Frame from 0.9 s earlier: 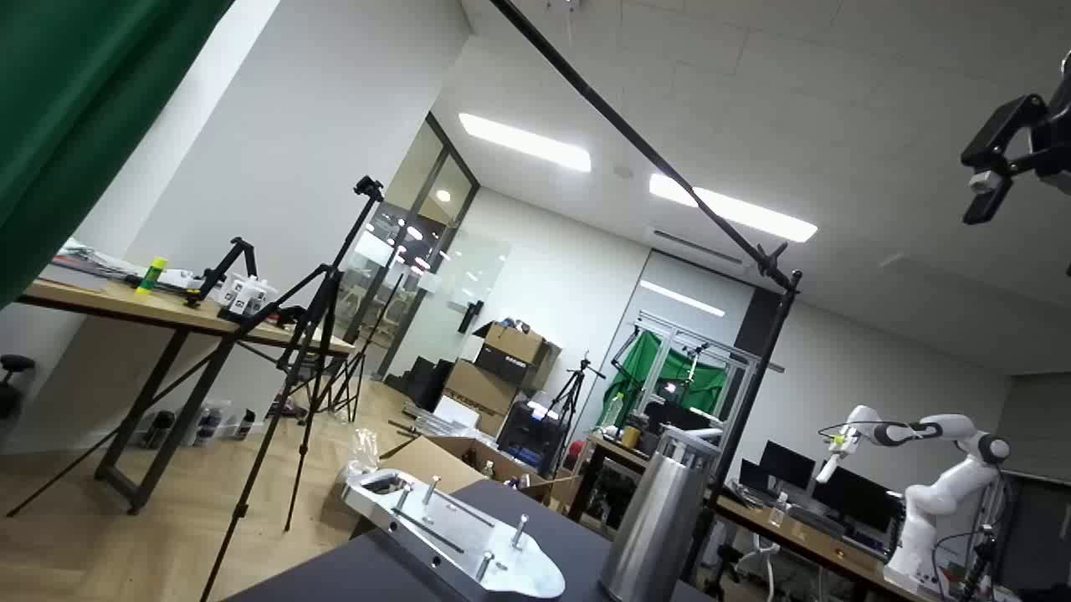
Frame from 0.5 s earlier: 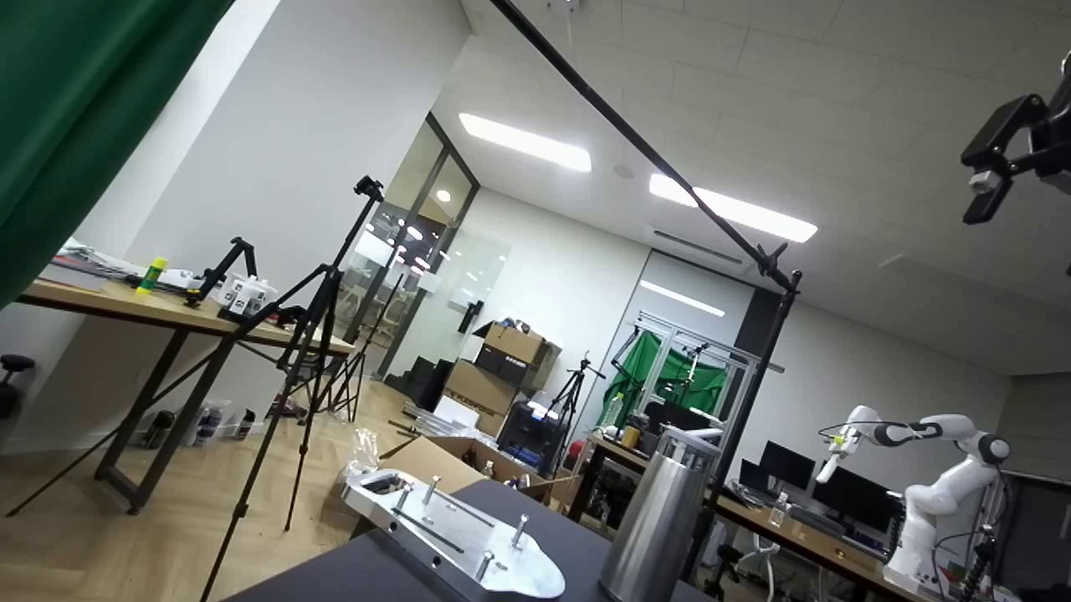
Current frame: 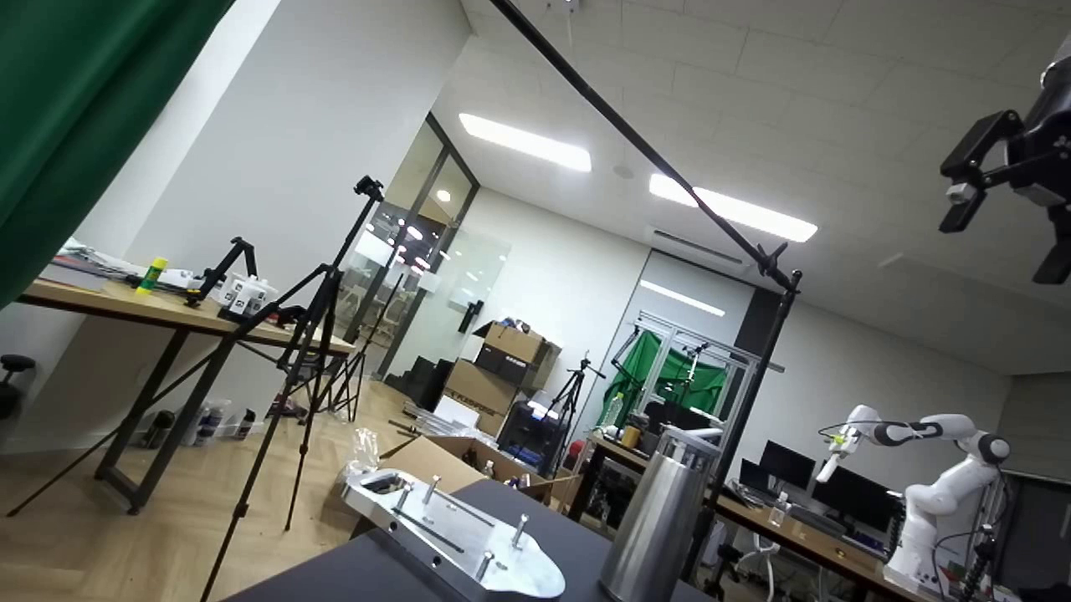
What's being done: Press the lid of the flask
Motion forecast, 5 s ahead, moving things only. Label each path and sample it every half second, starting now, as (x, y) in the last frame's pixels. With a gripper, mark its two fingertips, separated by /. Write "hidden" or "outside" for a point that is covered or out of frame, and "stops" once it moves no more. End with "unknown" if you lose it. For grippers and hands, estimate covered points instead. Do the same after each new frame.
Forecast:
gripper: (1040, 280)/(953, 232) (879, 325)/(829, 294) (781, 343)/(765, 333) (730, 347)/(729, 347) (722, 377)/(721, 377) (726, 409)/(725, 409) (727, 438)/(726, 438) (725, 454)/(725, 454) (730, 429)/(730, 429) (731, 391)/(731, 391) (727, 421)/(726, 420)

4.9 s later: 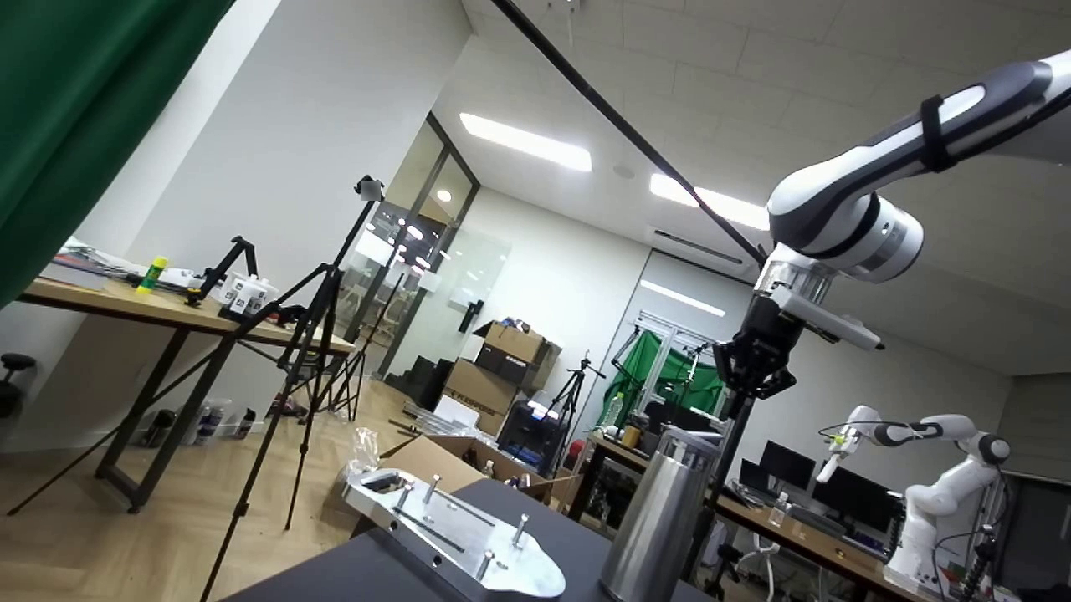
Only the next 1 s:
gripper: (727, 416)/(727, 416) (726, 449)/(726, 449) (729, 451)/(728, 451)

